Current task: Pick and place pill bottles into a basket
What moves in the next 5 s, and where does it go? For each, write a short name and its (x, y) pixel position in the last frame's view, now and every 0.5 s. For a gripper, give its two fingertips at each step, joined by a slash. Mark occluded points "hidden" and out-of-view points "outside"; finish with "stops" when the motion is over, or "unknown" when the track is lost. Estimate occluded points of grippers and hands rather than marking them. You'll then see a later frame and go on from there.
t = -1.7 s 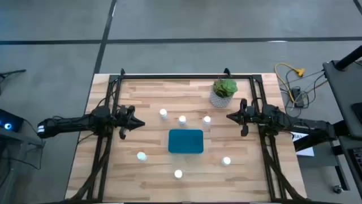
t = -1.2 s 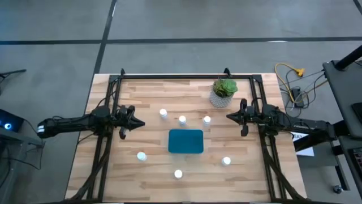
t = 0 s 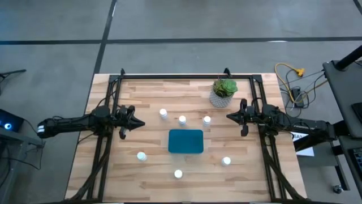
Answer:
robot's right gripper: (226, 116)/(226, 116) (226, 116)/(226, 116) (229, 111)/(229, 111) (230, 101)/(230, 101) (226, 104)/(226, 104) (211, 113)/(211, 113) (199, 119)/(206, 116) (202, 120)/(211, 114) (202, 119)/(212, 114) (202, 121)/(211, 116) (202, 122)/(210, 118)

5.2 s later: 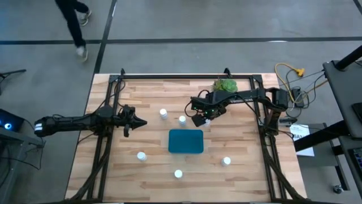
robot's right gripper: (202, 123)/(209, 119) (203, 122)/(208, 120) (203, 122)/(208, 119) (203, 115)/(207, 112) (193, 117)/(197, 114) (191, 133)/(194, 128) (193, 140)/(195, 135) stops

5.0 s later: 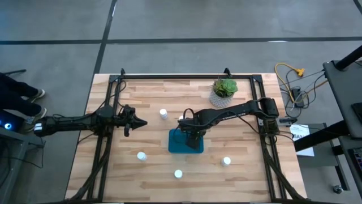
robot's left gripper: (147, 124)/(147, 124) (147, 124)/(147, 124) (147, 124)/(147, 124) (147, 124)/(147, 124) (150, 116)/(149, 122) (158, 109)/(158, 118) (163, 106)/(163, 115) (164, 106)/(163, 117) stops
robot's right gripper: (194, 138)/(197, 133) (195, 139)/(198, 133) (193, 138)/(197, 131) (195, 124)/(200, 117) (204, 117)/(209, 111) (215, 119)/(220, 114) (222, 118)/(226, 114) stops

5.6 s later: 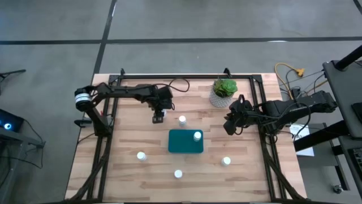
white pill bottle: (163, 114) (167, 109) (170, 114) (174, 122) (178, 129) (181, 135) hidden hidden hidden hidden hidden
robot's left gripper: (164, 109)/(163, 114) (167, 102)/(167, 108) (170, 110)/(170, 117) (173, 117)/(174, 123) (177, 123)/(177, 130) (182, 130)/(183, 136) (179, 131)/(180, 137) (179, 130)/(179, 136) (177, 132)/(177, 138) (177, 132)/(177, 138) (175, 133)/(175, 141)

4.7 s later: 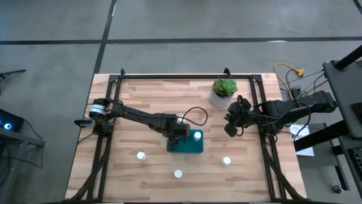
robot's left gripper: (176, 132)/(176, 139) (176, 132)/(176, 140) (180, 129)/(181, 137) (180, 124)/(181, 132) (176, 128)/(175, 136) (162, 134)/(161, 142) (150, 143)/(149, 150) (145, 156)/(144, 164) (143, 152)/(142, 159) (140, 155)/(141, 160) (140, 155)/(141, 161)
robot's right gripper: (224, 118)/(226, 116) (224, 118)/(226, 116) (224, 118)/(226, 117) (224, 118)/(225, 116) (223, 119)/(224, 117) (222, 127)/(223, 125) (222, 127)/(223, 126) (222, 125)/(223, 124) stops

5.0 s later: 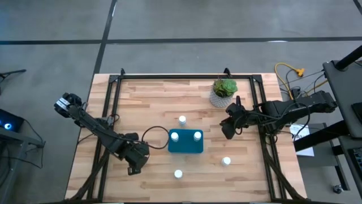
white pill bottle: hidden hidden hidden hidden hidden hidden hidden hidden (158, 155) (171, 145) (176, 146)
robot's left gripper: (140, 155)/(141, 161) (139, 156)/(140, 161) (139, 156)/(140, 162) (140, 151)/(141, 162) (143, 150)/(144, 161) (142, 151)/(143, 162) (142, 153)/(142, 159) (143, 154)/(143, 160) (156, 148)/(156, 154) (170, 137)/(170, 143) (176, 140)/(175, 146)

